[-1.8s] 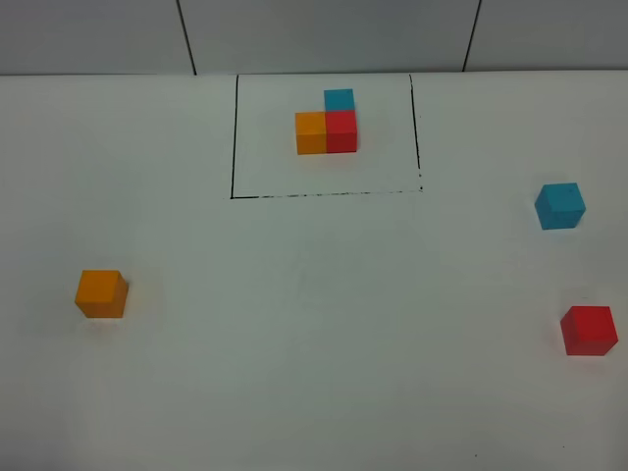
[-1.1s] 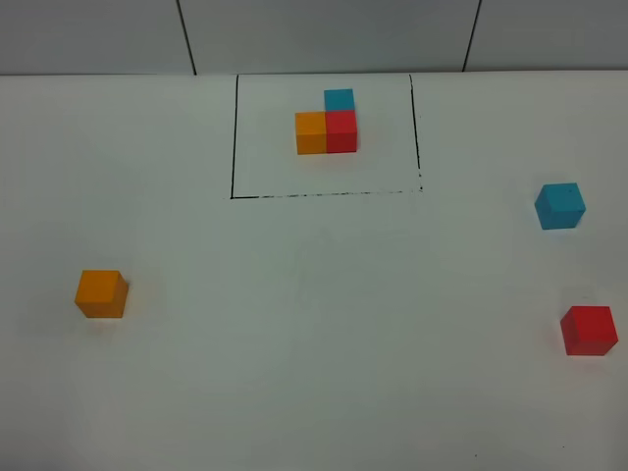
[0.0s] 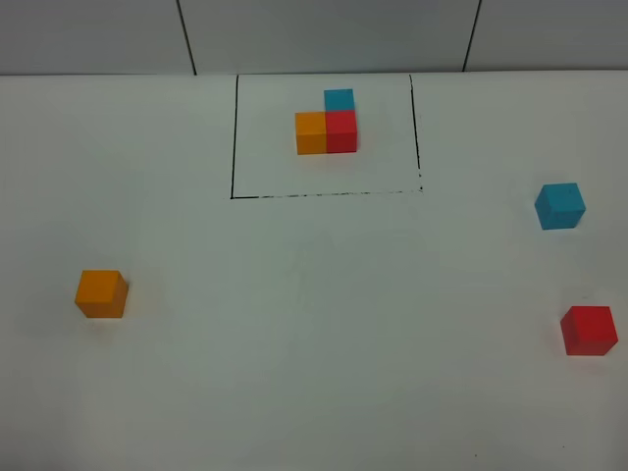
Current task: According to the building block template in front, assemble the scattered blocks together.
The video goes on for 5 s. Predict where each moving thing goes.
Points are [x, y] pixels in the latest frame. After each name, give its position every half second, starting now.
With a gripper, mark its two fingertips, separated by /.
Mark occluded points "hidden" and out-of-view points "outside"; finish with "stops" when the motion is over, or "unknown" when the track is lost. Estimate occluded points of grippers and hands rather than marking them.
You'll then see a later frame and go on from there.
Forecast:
blue cube: [560, 206] [560, 206] [560, 206] [560, 206] [560, 206] [560, 202] [559, 194] [514, 201] [418, 215] [369, 204] [356, 213]
right gripper: outside outside [565, 207]/[626, 197] [547, 201]/[617, 189] [531, 207]/[601, 191] [533, 212]/[590, 193] [541, 207]/[579, 187] [509, 217]/[522, 192] [427, 233]/[414, 201] [377, 223]/[366, 191] [363, 232]/[356, 199]

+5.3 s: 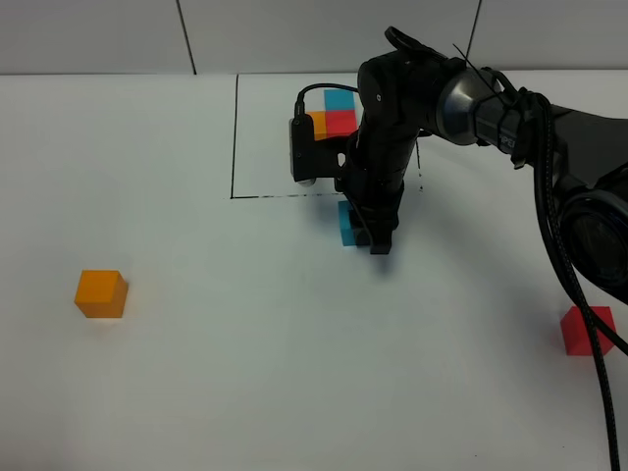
red cube: [589, 331] [589, 331] [589, 331] [589, 331] [589, 331] [589, 331] [589, 331] [589, 331] [582, 334] [455, 300] [379, 278]
right gripper: [362, 242]/[357, 209] [360, 243]/[358, 209] [360, 244]/[359, 208] [372, 242]/[370, 182] [481, 232]/[541, 180] [560, 282]/[626, 264] [574, 339]/[626, 329] [563, 353]/[626, 334] [559, 359]/[610, 356] [434, 323]/[477, 321] [357, 299]/[400, 296]

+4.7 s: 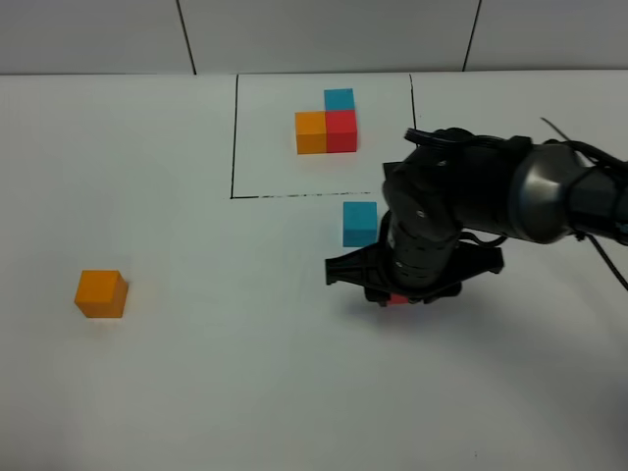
red cube: [400, 281] [363, 276] [363, 270] [362, 265] [360, 261] [361, 259] [362, 257] stops
right gripper: [381, 303]/[420, 300] [339, 296]/[386, 293] [339, 291]/[385, 288] [339, 286]/[384, 283] [338, 282]/[382, 280] [338, 279]/[382, 277] [339, 277]/[383, 275] [339, 277]/[383, 275] [334, 270]/[396, 267] [324, 253]/[413, 247] [373, 218]/[472, 211]

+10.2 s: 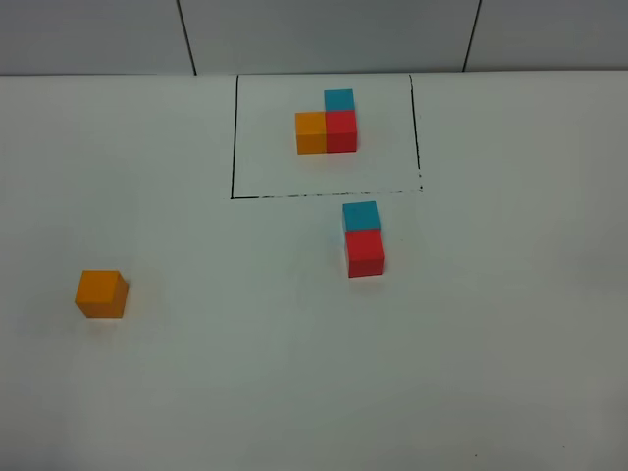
orange cube: [101, 293] [101, 293] [101, 293] [101, 293] [101, 293] [101, 293] [101, 293] [101, 293] [101, 293] [101, 293] [150, 270]
left gripper: outside outside outside outside outside [40, 282]/[126, 287] [42, 285]/[127, 288] [52, 294]/[133, 296] [62, 303]/[139, 305] [73, 308]/[137, 309] [132, 274]/[171, 288]

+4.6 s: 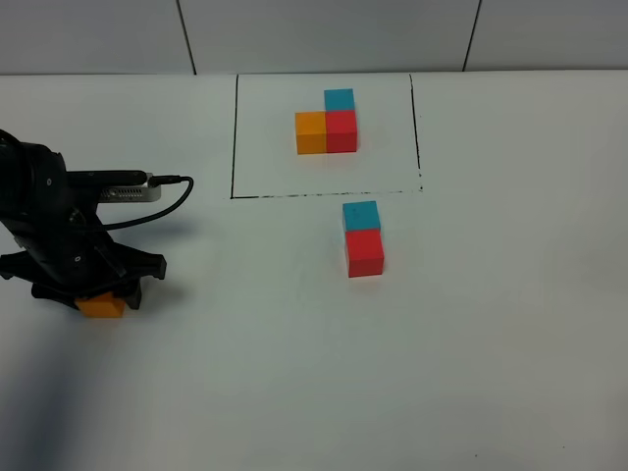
orange cube: [101, 293] [169, 261] [234, 232] [266, 240] [299, 249] [317, 254] [323, 256] [326, 255] stops
left gripper: [77, 307]/[133, 308] [154, 261]/[185, 280] [227, 218]/[235, 254] [262, 226]/[267, 261] [297, 234]/[298, 268] [316, 239]/[317, 273] [322, 241]/[323, 277] [325, 241]/[326, 276] stops

